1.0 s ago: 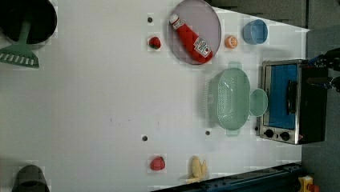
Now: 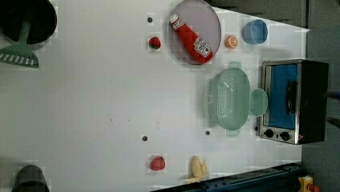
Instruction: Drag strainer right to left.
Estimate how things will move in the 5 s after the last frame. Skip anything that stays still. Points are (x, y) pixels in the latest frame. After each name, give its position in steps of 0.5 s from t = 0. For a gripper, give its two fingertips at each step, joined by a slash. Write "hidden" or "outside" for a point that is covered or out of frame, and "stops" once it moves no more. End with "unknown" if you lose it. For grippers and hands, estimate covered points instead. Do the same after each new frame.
green strainer: (230, 99) (230, 99) (230, 99) (230, 99) (223, 99) (210, 101) (193, 103) (179, 104) (164, 104) (149, 104) (138, 102)
black gripper: (322, 94)/(326, 119) (256, 96)/(261, 119) (219, 93)/(223, 114) (219, 92)/(220, 116) (212, 91)/(212, 117) (198, 92)/(199, 118) (180, 93)/(180, 120) (163, 92)/(162, 120) (143, 93)/(143, 120) (126, 93)/(126, 121) (115, 91)/(115, 121)

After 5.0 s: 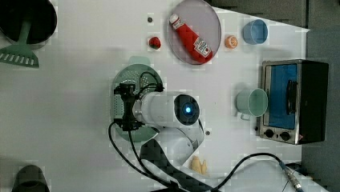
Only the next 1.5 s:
black gripper: (114, 91)/(114, 121) (118, 98)/(119, 126) (182, 78)/(190, 107) (308, 62)/(304, 94)

